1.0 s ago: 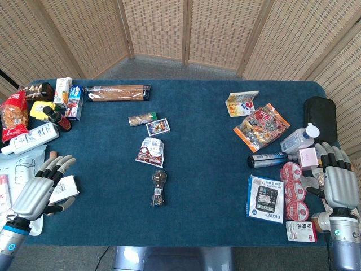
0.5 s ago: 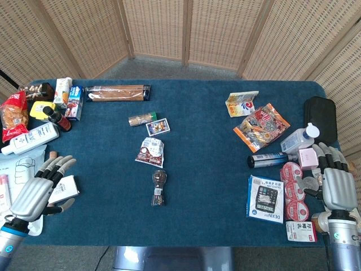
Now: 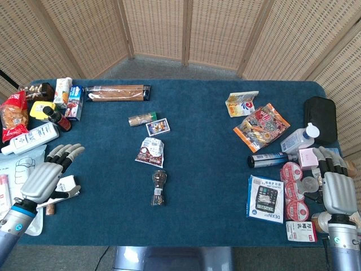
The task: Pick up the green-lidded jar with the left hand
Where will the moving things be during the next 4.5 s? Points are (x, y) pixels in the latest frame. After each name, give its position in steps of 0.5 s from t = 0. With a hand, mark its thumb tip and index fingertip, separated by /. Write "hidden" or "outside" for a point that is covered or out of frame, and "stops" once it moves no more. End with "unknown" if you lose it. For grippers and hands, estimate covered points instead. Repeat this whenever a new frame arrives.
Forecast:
green-lidded spice jar: (142, 119) (142, 119) (142, 119) (142, 119) (142, 119) (142, 119) (143, 122) (138, 121) (138, 109) (134, 90)
left hand: (80, 187)/(84, 148) (96, 169)/(102, 133) (111, 152)/(117, 118) (122, 140)/(126, 108) (132, 135)/(135, 105) (142, 135)/(145, 108) (143, 132)/(146, 114) (139, 129)/(140, 113) (139, 117)/(139, 100) (137, 100)/(136, 76)
right hand: (298, 181)/(314, 149) (301, 182)/(323, 149) (306, 184)/(329, 150) (314, 187)/(337, 152) (327, 191)/(352, 157) (338, 201)/(360, 168) (345, 205)/(360, 174) (345, 202)/(360, 172) (335, 195)/(360, 163) (325, 192)/(350, 161)

